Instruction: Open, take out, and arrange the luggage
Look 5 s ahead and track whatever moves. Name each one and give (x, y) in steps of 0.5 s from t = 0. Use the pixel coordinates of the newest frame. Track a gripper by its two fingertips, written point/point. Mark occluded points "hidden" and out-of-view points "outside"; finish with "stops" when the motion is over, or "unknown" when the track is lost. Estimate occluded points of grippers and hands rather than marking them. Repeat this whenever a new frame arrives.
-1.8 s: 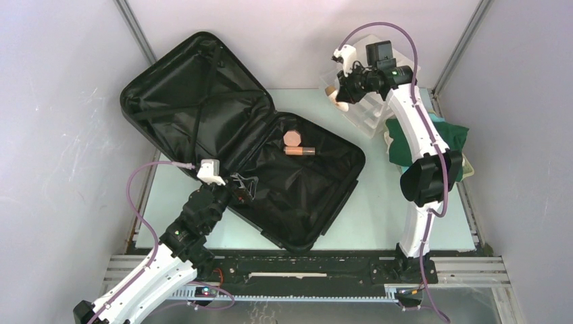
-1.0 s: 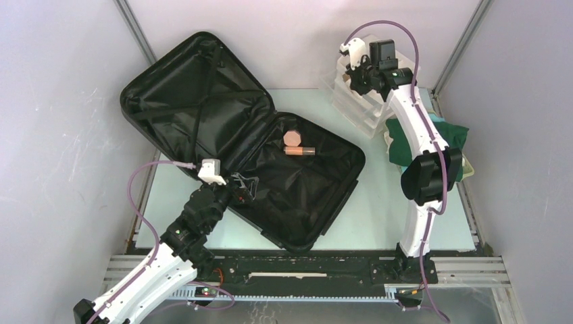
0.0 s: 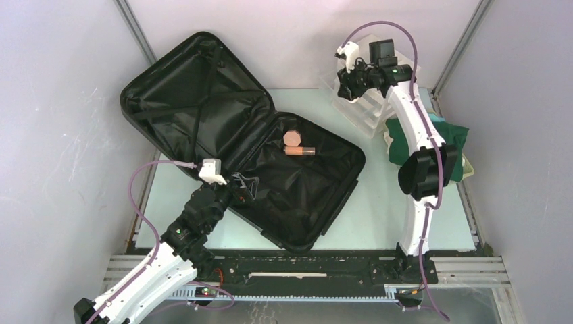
robot's left gripper: (235, 178)/(257, 177) (235, 177)/(257, 177) (235, 177)/(257, 177) (235, 177)/(257, 177) (235, 177)/(257, 177) (235, 177)/(257, 177) (235, 177)/(257, 177) (235, 177)/(257, 177) (237, 177)/(258, 177) (258, 168)/(274, 169) (305, 133)/(316, 129)
robot's right gripper: (339, 94)/(344, 89) (328, 101)/(331, 96) (321, 113)/(325, 107) (337, 104)/(344, 97) (350, 97)/(364, 87) (344, 97)/(357, 87) (351, 89)/(365, 80) (365, 88)/(378, 81) (371, 92)/(375, 90) (369, 93)/(369, 93) (365, 90)/(365, 90)

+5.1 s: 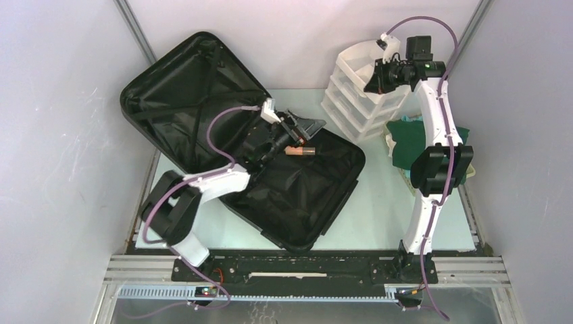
white plastic drawer organizer: (370, 92) (365, 94) (369, 91) (370, 91) (371, 91) (376, 90) (382, 89) (386, 88) stops
robot's left gripper: (314, 128)/(324, 121) (337, 112)/(345, 102) (340, 104)/(346, 93) (346, 96)/(348, 89) (343, 96)/(345, 89) (340, 100)/(341, 92) (333, 112)/(336, 100) (322, 107)/(331, 98) (284, 125)/(300, 126) (241, 152)/(264, 160) (220, 169)/(246, 179)
robot's right gripper: (366, 89)/(366, 89) (368, 87)/(368, 87) (373, 84)/(373, 84) (373, 84)/(373, 84) (376, 83)/(376, 83) (379, 85)/(379, 85) (378, 91)/(378, 91) (379, 90)/(389, 83) (374, 84)/(385, 73) (335, 141)/(338, 121) (313, 160)/(311, 142)

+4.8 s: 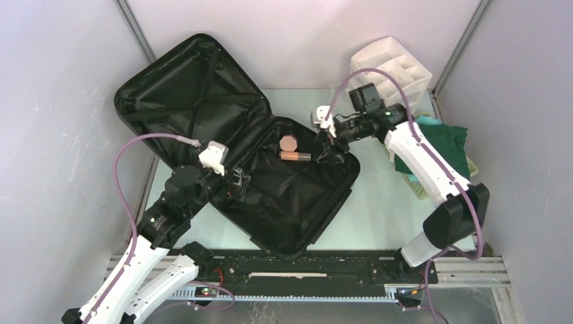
orange foundation bottle: (295, 156) (295, 156) hidden hidden (296, 158) (298, 152) (308, 146) (325, 128) (340, 101) (347, 94) (351, 91)
robot's left gripper: (223, 165)/(249, 176) (214, 171)/(241, 180) stops
robot's right gripper: (317, 160)/(315, 141) (306, 158)/(305, 147) (297, 161)/(296, 153) (299, 162)/(298, 153) (301, 163)/(301, 158) (303, 156)/(303, 149) (311, 159)/(311, 153) (325, 142)/(327, 136) (342, 111)/(345, 106) (348, 103)/(352, 98) (355, 100)/(359, 95)

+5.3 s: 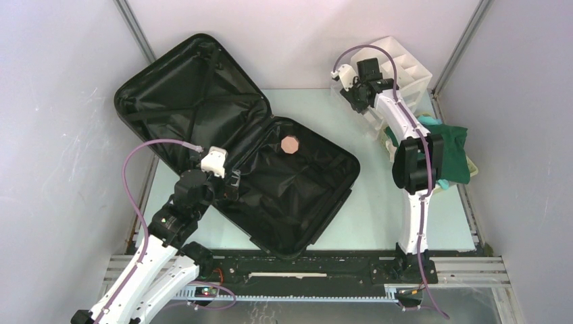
robot's left gripper: (211, 170)/(238, 178) (212, 170)/(239, 178) (212, 170)/(239, 178) (212, 170)/(239, 178) (212, 170)/(239, 178) (212, 170)/(239, 178) (212, 170)/(239, 178) (212, 170)/(239, 178) (212, 170)/(239, 178) (234, 145)/(257, 149) (241, 84)/(253, 80)
robot's right gripper: (356, 107)/(360, 102) (353, 108)/(362, 99) (339, 109)/(345, 101) (332, 126)/(334, 120) (336, 125)/(339, 121) (339, 125)/(341, 121) (345, 120)/(345, 120) (360, 104)/(360, 104) (363, 104)/(363, 104) (354, 93)/(362, 83) (353, 113)/(371, 97)

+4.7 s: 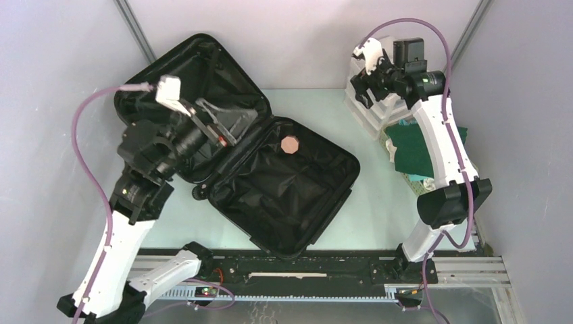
robot's left gripper: (236, 111)/(255, 112) (244, 72)/(255, 66) (252, 80)/(261, 76) (256, 148)/(269, 153) (252, 163)/(266, 168) (252, 162)/(265, 167) (251, 163)/(265, 168) (252, 166)/(265, 170) (252, 166)/(265, 171) (253, 167)/(266, 170) (258, 164)/(269, 167)
robot's right gripper: (356, 98)/(372, 81) (353, 112)/(370, 96) (361, 106)/(377, 91) (367, 101)/(382, 86) (369, 100)/(385, 85) (371, 101)/(387, 87) (364, 106)/(380, 91) (365, 98)/(382, 83) (369, 100)/(383, 90) (375, 95)/(380, 91) (376, 93)/(376, 93)

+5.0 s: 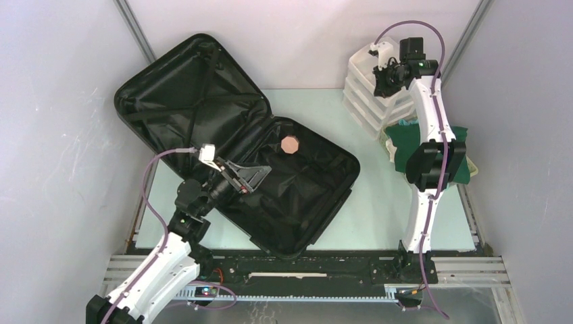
white plastic drawer organizer: (384, 89) (378, 92) (373, 95) (372, 96) (370, 96) (369, 97) (369, 96) (371, 95) (375, 92) stops
robot's left gripper: (258, 163)/(269, 166) (269, 165)/(279, 166) (280, 166)/(290, 166) (287, 158)/(298, 158) (300, 146)/(310, 143) (317, 136)/(327, 131) (326, 125)/(337, 117) (331, 114)/(343, 104) (330, 114)/(339, 105) (337, 109)/(342, 99) (341, 106)/(345, 95)
robot's right gripper: (375, 93)/(375, 93) (373, 93)/(373, 93) (372, 93)/(372, 93) (372, 93)/(372, 93) (371, 92)/(371, 92) (370, 92)/(370, 92) (371, 90)/(371, 90) (374, 87)/(374, 87) (381, 83)/(381, 83) stops

